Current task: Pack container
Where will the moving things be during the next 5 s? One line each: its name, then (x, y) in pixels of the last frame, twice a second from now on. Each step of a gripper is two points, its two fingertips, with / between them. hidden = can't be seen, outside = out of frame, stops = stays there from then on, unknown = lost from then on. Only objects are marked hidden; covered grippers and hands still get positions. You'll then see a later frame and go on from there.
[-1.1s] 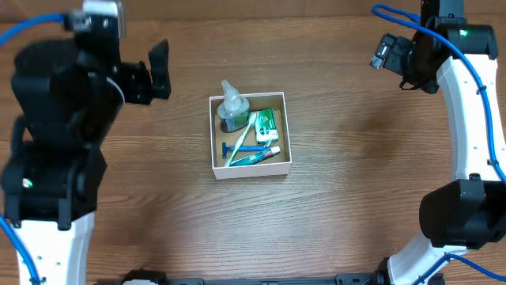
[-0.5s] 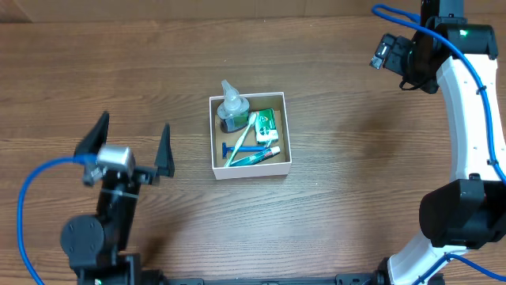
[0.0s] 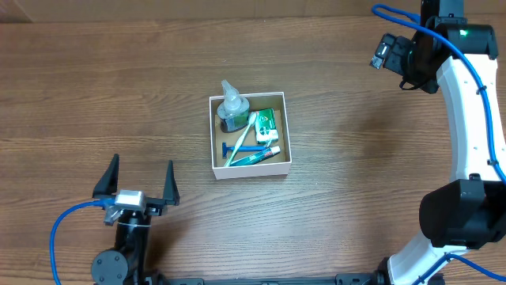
robot's left gripper: (115, 153)/(166, 158) (135, 161)/(179, 166) stops
robot's right gripper: (377, 61)/(414, 78) (377, 61)/(414, 78) (377, 61)/(414, 78) (377, 61)/(414, 78) (392, 1)/(436, 19) (401, 94)/(446, 99) (376, 149)/(415, 148) (361, 160)/(400, 159) stops

